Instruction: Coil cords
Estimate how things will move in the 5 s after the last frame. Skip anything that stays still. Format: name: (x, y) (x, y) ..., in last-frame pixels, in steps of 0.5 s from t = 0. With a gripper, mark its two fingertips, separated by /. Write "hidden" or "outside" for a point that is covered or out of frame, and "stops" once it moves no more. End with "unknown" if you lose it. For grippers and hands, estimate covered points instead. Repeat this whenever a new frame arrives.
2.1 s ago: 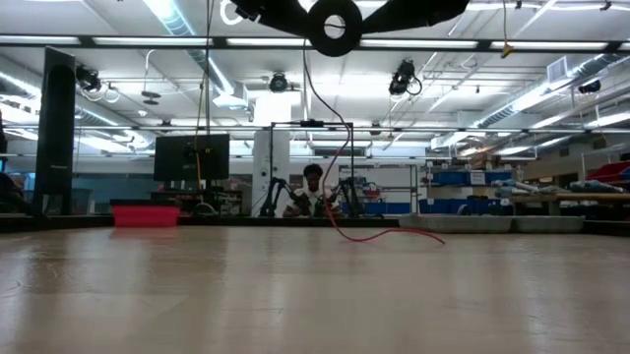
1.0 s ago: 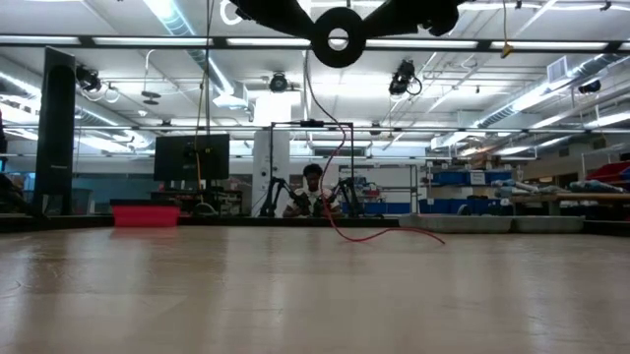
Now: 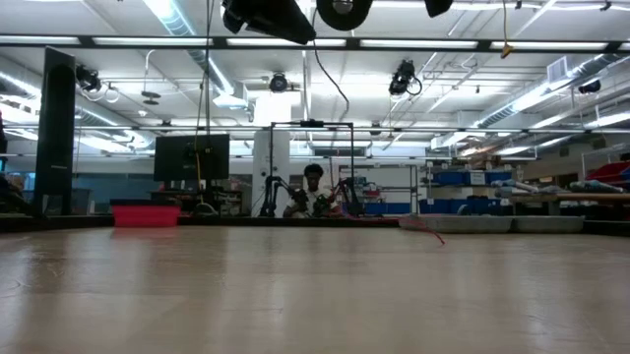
black spool: (344, 4) (340, 4) (344, 5) (347, 8) (350, 11) (357, 18) (364, 25) (372, 32) (361, 27) (354, 19) (346, 25)
red cord: (337, 140) (336, 136) (328, 138) (328, 135) (328, 133) (357, 137) (393, 142) (429, 147) (423, 142) (421, 138) (407, 153)
robot's left gripper: (308, 41)/(314, 38) (308, 39)/(315, 35) (308, 42)/(308, 42) (315, 3)/(315, 3) (344, 24)/(344, 24) (347, 57)/(350, 56) (330, 42)/(334, 40) (333, 30)/(335, 29) (338, 25)/(340, 25) (338, 24)/(338, 24) (328, 34)/(328, 34)
robot's right gripper: outside outside outside (374, 17)/(374, 17) (369, 5)/(369, 5) outside outside (389, 26)/(389, 26) (379, 21)/(379, 21) (372, 8)/(372, 8) (384, 8)/(385, 4)

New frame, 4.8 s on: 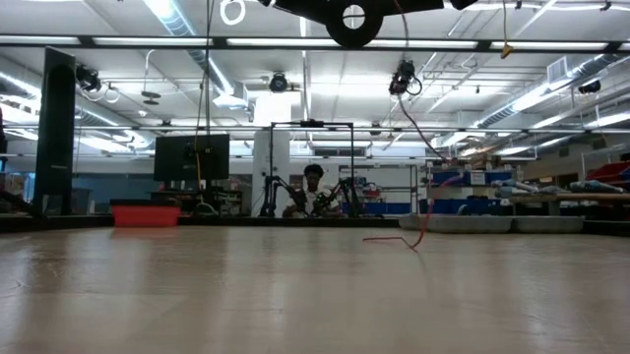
black spool: (353, 18) (335, 35) (346, 24) (350, 23) (351, 27) (351, 28) (357, 42) (359, 29) (354, 18) (352, 15) (359, 24)
red cord: (424, 138) (381, 176) (377, 177) (376, 178) (376, 181) (375, 181) (373, 178) (371, 172) (362, 167) (360, 166) (363, 171)
robot's left gripper: (337, 24)/(337, 24) (321, 41)/(321, 41) (332, 26)/(332, 26) (333, 32)/(333, 32) (334, 33)/(334, 33) (334, 32)/(334, 32) (318, 16)/(320, 17) (310, 37)/(315, 36) (317, 41)/(323, 38) (321, 46)/(322, 46) (342, 8)/(342, 8)
robot's right gripper: (376, 10)/(377, 7) (401, 29)/(400, 27) (388, 72)/(387, 72) (375, 40)/(375, 38) (371, 28)/(370, 26) (368, 22)/(367, 22) (374, 34)/(374, 34) (377, 16)/(377, 16) (374, 3)/(374, 3) (373, 1)/(373, 1) (377, 14)/(377, 14)

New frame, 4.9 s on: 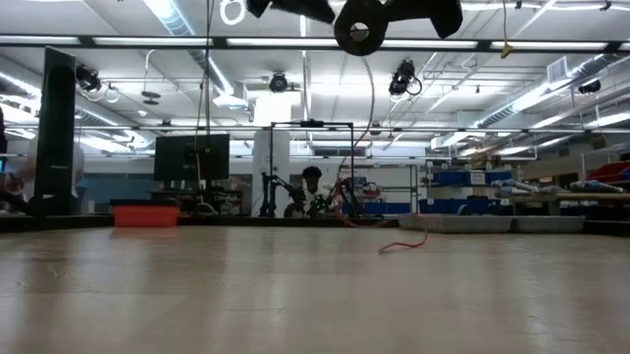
black spool: (360, 28) (352, 10) (368, 25) (373, 41) (366, 32) (361, 25) (362, 31) (362, 37) (355, 28) (351, 20) (331, 37)
red cord: (361, 171) (369, 171) (345, 165) (335, 156) (351, 169) (364, 179) (366, 176) (368, 173) (369, 166) (368, 162) (354, 176)
robot's left gripper: (334, 19)/(334, 19) (360, 55)/(360, 55) (306, 85)/(306, 85) outside (352, 45)/(352, 45) (350, 58)/(353, 56) (327, 28)/(331, 26) (329, 25)/(331, 27) (330, 26)/(331, 28) (335, 24)/(335, 24) (316, 42)/(316, 42)
robot's right gripper: (379, 15)/(379, 15) outside (388, 5)/(388, 5) (392, 37)/(392, 37) (381, 15)/(381, 15) (388, 1)/(388, 1) outside (386, 26)/(386, 26) (371, 14)/(371, 14) (369, 9)/(369, 8) (378, 6)/(379, 3)

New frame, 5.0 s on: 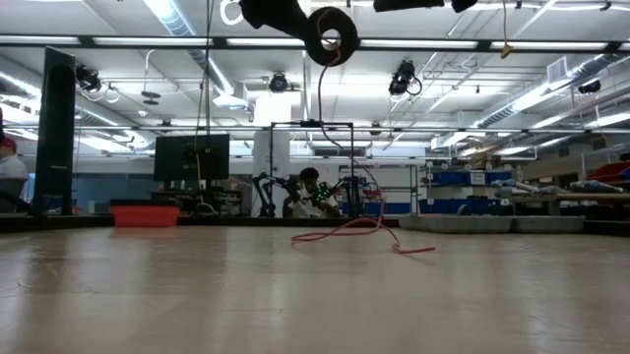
black spool: (331, 37) (333, 30) (335, 24) (337, 17) (337, 16) (337, 16) (334, 19) (344, 11) hidden hidden hidden
red cord: (354, 176) (354, 175) (353, 174) (352, 173) (352, 172) (352, 171) (378, 160) (396, 162) (390, 158) (391, 150) (386, 153)
robot's left gripper: (316, 42)/(316, 42) (321, 28)/(321, 28) (324, 23)/(324, 23) (325, 22)/(325, 22) (324, 22)/(324, 22) (325, 20)/(325, 20) (320, 26)/(320, 26) (326, 17)/(326, 17) outside outside outside
robot's right gripper: (378, 6)/(379, 3) (369, 38)/(369, 42) (357, 20)/(355, 28) (340, 46)/(338, 54) (334, 27)/(333, 37) (332, 39)/(332, 40) (368, 58)/(368, 58) (416, 93)/(416, 93) (366, 92)/(366, 92) (375, 44)/(375, 44) (382, 26)/(382, 26)

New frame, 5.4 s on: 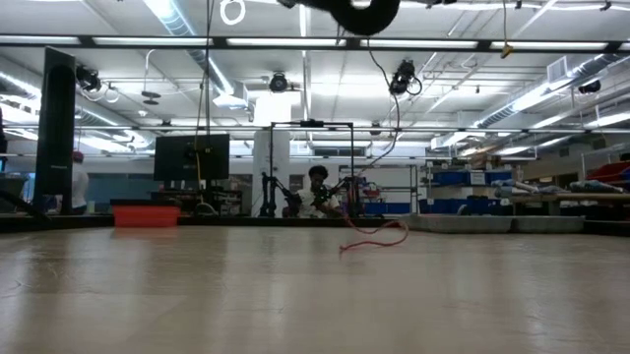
black spool: (364, 8) (342, 33) (324, 53) hidden hidden (349, 18) (353, 16) (355, 11) (355, 10) (355, 10) (362, 10)
red cord: (379, 157) (391, 156) (407, 154) (406, 160) (392, 154) (400, 165) (396, 183) (394, 182) (393, 181) (393, 180) (388, 177)
robot's left gripper: (341, 10)/(341, 10) (335, 28)/(335, 28) (299, 66)/(299, 66) (351, 1)/(351, 1) outside (329, 15)/(329, 15) (328, 32)/(328, 32) (334, 21)/(334, 21) (338, 13)/(338, 13) (340, 9)/(341, 10) (336, 7)/(338, 11)
robot's right gripper: outside outside (439, 14)/(439, 14) (417, 90)/(417, 90) (384, 46)/(384, 46) (416, 53)/(415, 55) (427, 29)/(424, 36) (391, 4)/(389, 4) outside outside (384, 10)/(384, 10)

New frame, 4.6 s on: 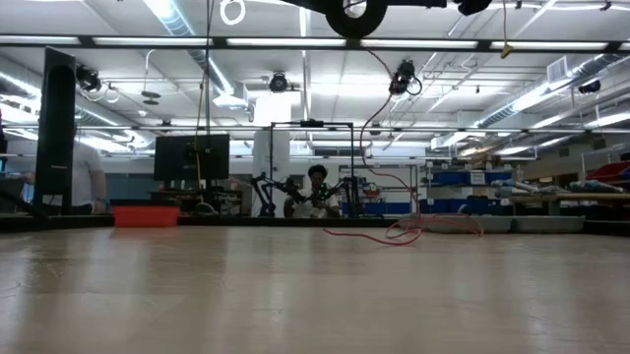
black spool: (355, 10) (363, 10) (371, 10) (373, 8) (373, 7) (373, 5) (375, 10) (377, 12) (380, 12) (378, 29) (376, 25)
red cord: (393, 180) (387, 176) (381, 172) (379, 170) (378, 169) (377, 167) (392, 164) (385, 168) (367, 174) (382, 168) (381, 166)
robot's left gripper: (339, 9)/(340, 11) (333, 10)/(335, 13) (326, 29)/(332, 28) (329, 34)/(337, 31) (336, 31)/(343, 27) (337, 34)/(337, 34) outside (364, 64)/(364, 64) (302, 50)/(302, 50) outside (348, 25)/(348, 25)
robot's right gripper: (376, 1)/(376, 1) (389, 12)/(389, 12) outside outside outside outside outside outside outside (394, 27)/(394, 27) (393, 1)/(393, 1)

